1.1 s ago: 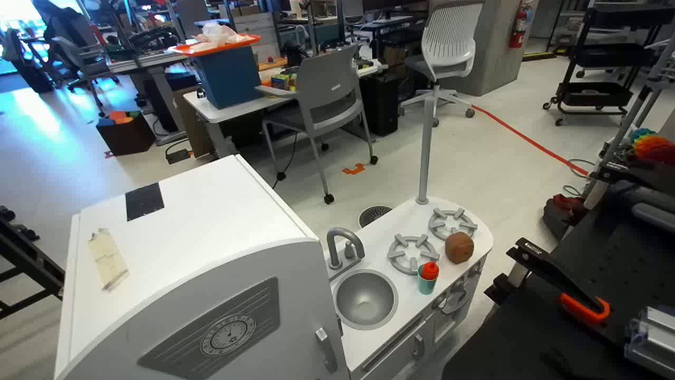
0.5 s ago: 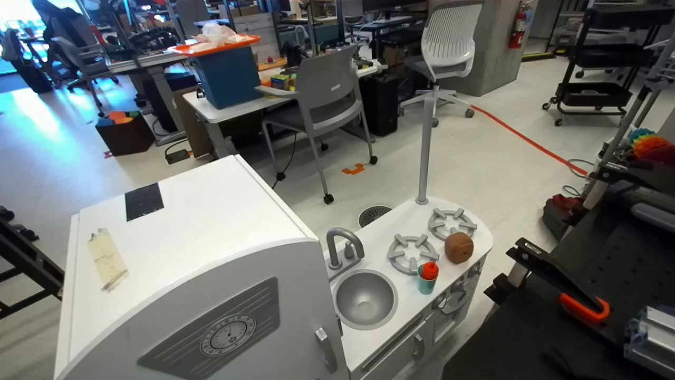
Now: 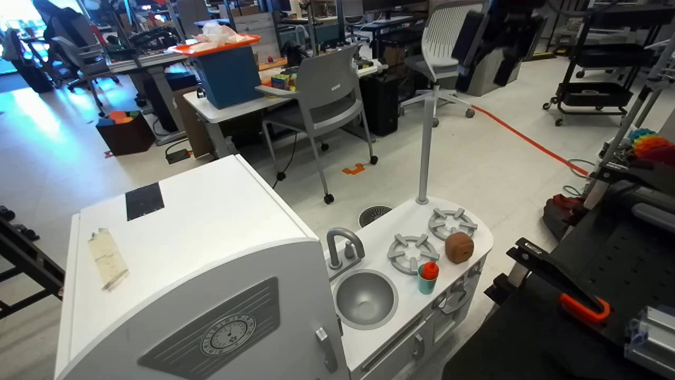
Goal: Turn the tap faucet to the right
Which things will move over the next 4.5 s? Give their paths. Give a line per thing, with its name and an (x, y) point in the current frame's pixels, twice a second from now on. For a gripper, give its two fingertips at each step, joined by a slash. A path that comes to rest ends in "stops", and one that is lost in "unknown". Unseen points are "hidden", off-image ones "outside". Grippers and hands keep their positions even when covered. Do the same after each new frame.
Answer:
gripper: (498, 86)/(462, 92) (459, 174)/(430, 187) (427, 207)/(401, 221) (407, 225)/(384, 243) (386, 241)/(365, 261) (366, 236)/(348, 257) (363, 230)/(345, 251) (374, 215)/(356, 234) (391, 162)/(370, 175) (404, 147)/(382, 159)

